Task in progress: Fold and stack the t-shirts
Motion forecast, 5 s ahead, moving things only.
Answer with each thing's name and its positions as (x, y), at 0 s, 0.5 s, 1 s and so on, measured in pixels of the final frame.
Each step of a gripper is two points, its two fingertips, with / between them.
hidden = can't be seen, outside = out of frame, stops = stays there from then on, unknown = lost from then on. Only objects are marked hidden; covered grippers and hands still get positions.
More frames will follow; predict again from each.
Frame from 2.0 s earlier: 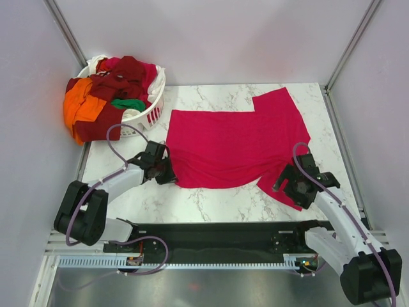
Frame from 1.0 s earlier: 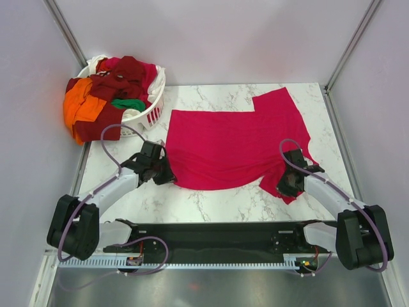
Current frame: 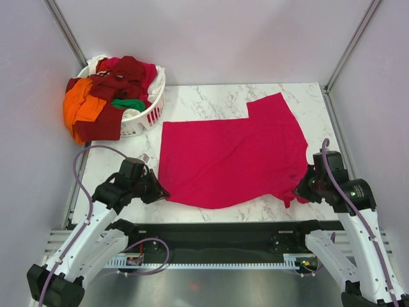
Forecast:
crimson t-shirt: (238, 158) (238, 150) (242, 148) (242, 147) (242, 146) (242, 146) (242, 146) (239, 147) (238, 151) stops
robot's left gripper: (168, 194)/(168, 194) (168, 179)/(168, 179) (166, 162)/(166, 162) (167, 164)/(167, 164) (148, 161)/(168, 155) (150, 178)/(169, 171) (162, 174)/(169, 171) (154, 169)/(154, 169) (149, 177)/(159, 171) (142, 167)/(162, 160) (142, 166)/(161, 159)
robot's right gripper: (293, 191)/(293, 191) (289, 163)/(289, 163) (287, 153)/(287, 153) (289, 140)/(289, 140) (285, 128)/(303, 135) (284, 139)/(304, 148) (275, 158)/(292, 167) (283, 162)/(299, 174) (289, 162)/(306, 174) (278, 159)/(287, 165) (278, 162)/(284, 166)

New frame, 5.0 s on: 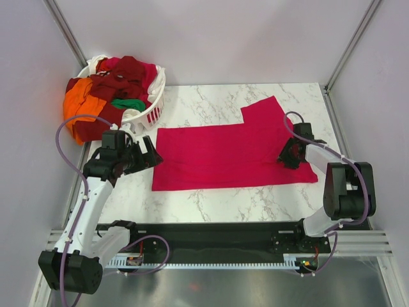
robot's right gripper: (278, 161)/(284, 166) (278, 154)/(285, 159) (282, 155)/(283, 156) (270, 146)/(270, 146) (255, 135)/(268, 140) (274, 137)/(287, 142) (285, 148)/(295, 152) (283, 151)/(290, 154) (289, 149)/(289, 149) (287, 130)/(302, 133) (279, 130)/(294, 137)

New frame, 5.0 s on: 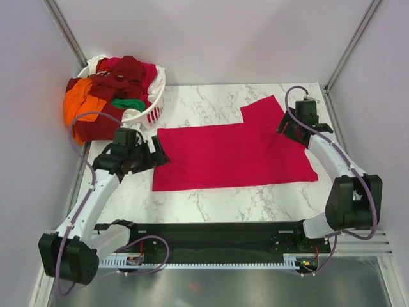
crimson t-shirt: (237, 151) (236, 151) (237, 158) stops
robot's left gripper: (150, 166)/(169, 160) (169, 173)/(188, 167) (165, 187)/(184, 180) (161, 138)/(182, 134) (145, 162)/(167, 161) (138, 166)/(160, 164) (138, 166)/(160, 164) (138, 165)/(161, 163) (159, 141)/(175, 139) (160, 135)/(171, 133) (162, 133)/(177, 131)
robot's right gripper: (279, 130)/(294, 137) (259, 157)/(273, 165) (264, 162)/(280, 173) (267, 108)/(286, 118) (282, 93)/(298, 101) (268, 97)/(281, 104) (270, 102)/(271, 102) (272, 104)/(272, 104) (277, 101)/(277, 101) (272, 109)/(272, 109) (271, 110)/(271, 110)

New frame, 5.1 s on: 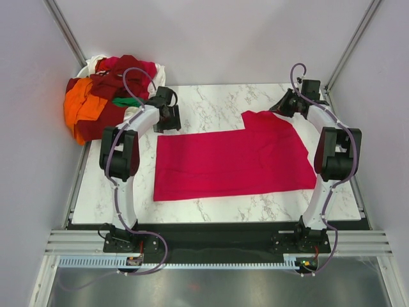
crimson t-shirt: (238, 160) (238, 160) (239, 159) (239, 160) (239, 165) (238, 171) (237, 175) stops
robot's left gripper: (164, 132)/(178, 130) (171, 134)/(186, 134) (179, 135)/(179, 135) (177, 137)/(177, 137) (171, 142)/(171, 142) (169, 159)/(169, 159) (165, 168)/(174, 168) (156, 162)/(172, 161) (165, 151)/(184, 152) (173, 154)/(173, 154) (149, 174)/(166, 173)
robot's right gripper: (271, 110)/(271, 110) (274, 106)/(274, 106) (274, 106)/(274, 106) (273, 106)/(273, 106) (283, 114)/(283, 114) (294, 131)/(294, 131) (301, 166)/(301, 166) (298, 166)/(311, 183) (297, 155)/(310, 170) stops

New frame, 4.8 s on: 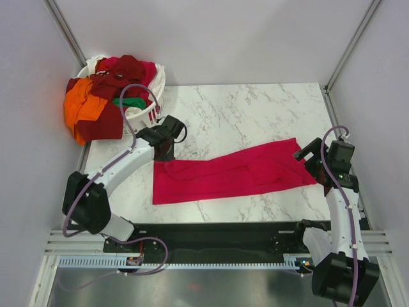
crimson t-shirt: (236, 175) (236, 175) (234, 175) (222, 171) (219, 156) (219, 153) (219, 153) (219, 153) (219, 153) (219, 156) (219, 157)
robot's left gripper: (163, 159)/(164, 159) (148, 170)/(166, 169) (173, 170)/(187, 170) (176, 176)/(186, 176) (195, 196)/(208, 196) (206, 176)/(226, 174) (176, 186)/(192, 185) (176, 198)/(190, 197) (188, 203)/(188, 203) (183, 213)/(198, 207) (184, 217)/(199, 211)
robot's right gripper: (294, 154)/(308, 168) (290, 150)/(303, 164) (265, 165)/(282, 175) (249, 153)/(268, 158) (224, 111)/(242, 115) (256, 99)/(275, 105) (228, 195)/(246, 196) (222, 209)/(237, 210) (224, 210)/(226, 210) (233, 206)/(251, 207) (231, 215)/(244, 216)

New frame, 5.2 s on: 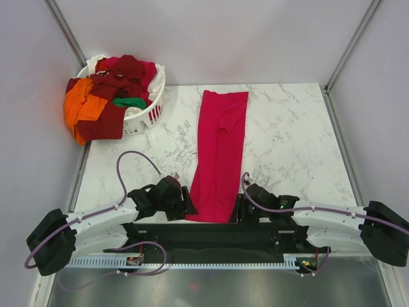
crimson t-shirt: (219, 157) (220, 157) (225, 161) (226, 148) (227, 137) (226, 134) stops
robot's left gripper: (185, 216)/(197, 212) (191, 215)/(191, 215) (208, 221)/(208, 221) (209, 183)/(209, 183) (211, 149)/(211, 149) (207, 134)/(207, 134) (203, 127)/(208, 126) (186, 129)/(205, 124) (200, 168)/(219, 167) (204, 166)/(218, 165) (214, 168)/(214, 168)
robot's right gripper: (228, 221)/(236, 222) (236, 220)/(236, 220) (247, 215)/(247, 215) (251, 186)/(251, 186) (255, 150)/(255, 150) (249, 135)/(249, 135) (241, 130)/(254, 131) (245, 131)/(265, 133) (241, 165)/(259, 168) (240, 163)/(255, 166) (244, 168)/(244, 168)

